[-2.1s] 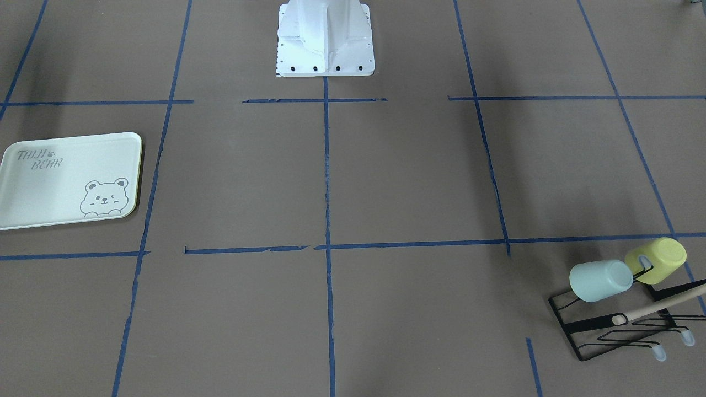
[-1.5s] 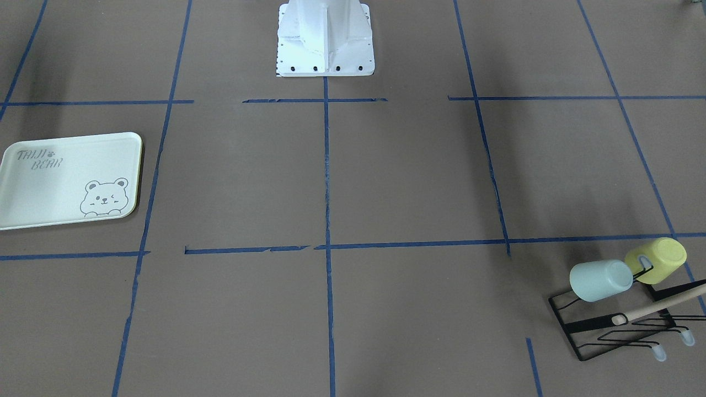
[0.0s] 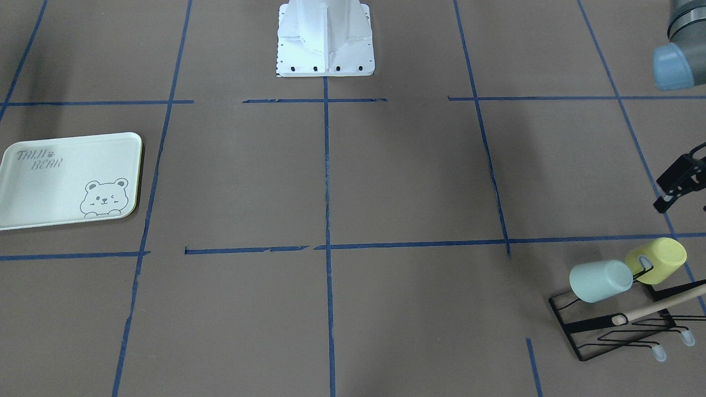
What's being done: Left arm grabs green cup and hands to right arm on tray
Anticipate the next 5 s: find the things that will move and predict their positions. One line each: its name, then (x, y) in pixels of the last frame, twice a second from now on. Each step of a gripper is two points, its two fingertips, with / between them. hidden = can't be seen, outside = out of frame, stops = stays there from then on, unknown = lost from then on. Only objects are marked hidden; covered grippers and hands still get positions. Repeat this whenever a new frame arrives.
robot's left gripper: outside/(659, 212) (666, 261)/(621, 263) (639, 274)/(595, 276) (637, 279)/(594, 282) (633, 281)/(590, 284) (627, 280)/(584, 282) (625, 279)/(582, 281) (626, 279)/(582, 281) (625, 280)/(581, 282) (631, 282)/(586, 282) (631, 282)/(588, 283)

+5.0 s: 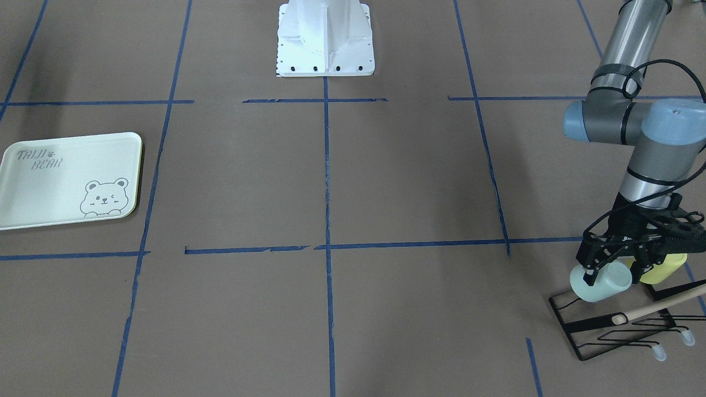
pale green cup: (601, 280) (613, 275) (625, 270) (613, 258) (576, 240) (538, 221) (451, 189) (391, 142) (362, 105) (342, 74) (333, 61)
robot's left gripper: (631, 282)/(588, 283) (628, 285)/(595, 286) (641, 282)/(607, 282) (678, 253)/(639, 253) (655, 234)/(620, 237) (566, 222)/(541, 226) (473, 192)/(454, 192) (403, 147)/(389, 140) (376, 109)/(367, 96) (357, 87)/(350, 72) (347, 79)/(339, 64)
robot's right gripper: outside outside outside outside outside outside (49, 126)/(19, 142) (135, 104)/(119, 129) (201, 42)/(201, 81) (254, 8)/(261, 51) (285, 17)/(290, 58)

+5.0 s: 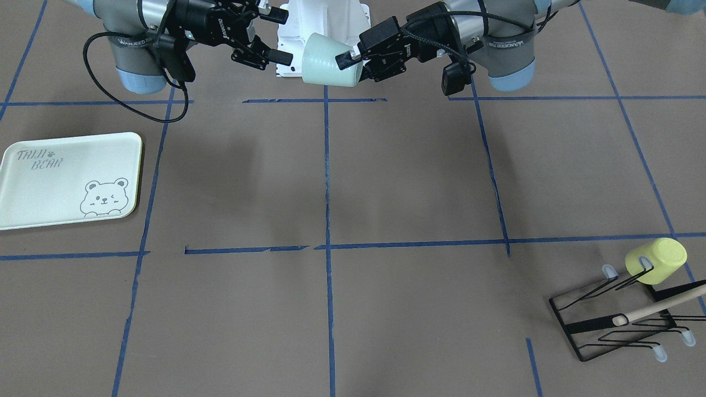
pale green cup: (332, 61) (330, 59) (329, 58) (329, 58) (329, 58) (329, 58) (328, 60) (326, 62) (303, 76) (250, 106) (197, 136)
robot's left gripper: (347, 79)/(339, 64) (344, 77)/(336, 62) (343, 77)/(335, 61) (343, 76)/(335, 61) (343, 76)/(335, 61) (343, 77)/(335, 61) (346, 79)/(337, 61) (353, 86)/(341, 65) (378, 126)/(366, 111) (435, 180)/(406, 176) (544, 191)/(505, 186)
robot's right gripper: (287, 18)/(292, 59) (306, 22)/(308, 62) (317, 26)/(317, 65) (325, 31)/(323, 65) (331, 40)/(329, 63) (333, 48)/(332, 58) (333, 52)/(333, 54) (333, 49)/(333, 51) (330, 68)/(329, 70) (295, 123)/(294, 124) (224, 139)/(223, 139)

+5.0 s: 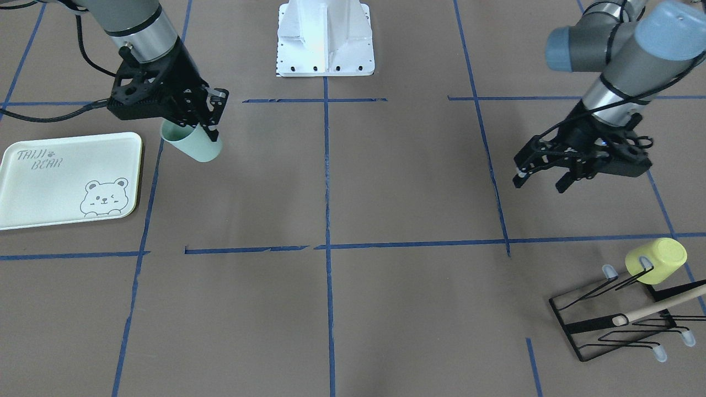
pale green cup: (192, 139) (100, 145) (35, 152) (27, 161) (20, 170) (34, 171) (47, 172) stops
robot's left gripper: (556, 190)/(517, 185) (692, 177)/(644, 165) outside outside outside outside outside outside outside outside outside
robot's right gripper: (215, 139)/(213, 139) (120, 145)/(118, 145) (52, 144)/(49, 145) (29, 148)/(27, 148) (41, 170)/(40, 170) (64, 172)/(62, 172) (72, 175)/(61, 175) (73, 164)/(34, 167) outside outside outside

